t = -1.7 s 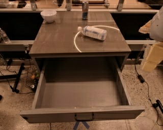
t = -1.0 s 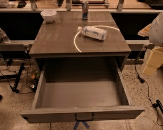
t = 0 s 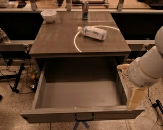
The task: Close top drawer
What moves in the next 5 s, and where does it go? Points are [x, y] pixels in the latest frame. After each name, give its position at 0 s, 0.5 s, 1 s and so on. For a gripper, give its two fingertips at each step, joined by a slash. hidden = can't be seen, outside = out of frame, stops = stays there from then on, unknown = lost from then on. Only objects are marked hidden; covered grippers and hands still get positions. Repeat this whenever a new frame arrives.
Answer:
gray drawer with black handle: [82, 89] [82, 89] [82, 89] [82, 89] [82, 87] [81, 82] [81, 80] stops
robot gripper: [117, 67]/[130, 109] [111, 77]/[122, 116] [106, 82]/[114, 118] [102, 84]/[107, 116] [98, 86]/[102, 109] [96, 88]/[97, 98] [93, 89]/[94, 93] [92, 85]/[92, 90] [92, 71]/[94, 82] [99, 79]/[100, 88] [106, 88]/[107, 94]

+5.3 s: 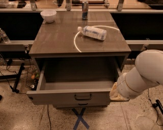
gray drawer with black handle: [81, 80] [81, 80] [81, 80] [81, 79] [81, 77] [80, 75] [80, 73] [80, 71] [80, 70] [80, 69] [79, 69]
robot gripper: [110, 94]/[111, 98] [109, 94]/[110, 98] [107, 92]/[108, 96] [106, 90]/[106, 94] [104, 88]/[105, 91] [101, 82]/[101, 85] [99, 78]/[99, 80] [97, 75]/[97, 78] [94, 71]/[93, 74] [91, 69]/[91, 71] [91, 67]/[91, 69]

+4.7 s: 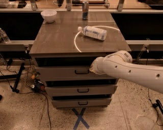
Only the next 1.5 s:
robot gripper: [90, 68]/[90, 70] [92, 67]/[91, 69] [104, 66]/[103, 69] [115, 66]/[115, 69]

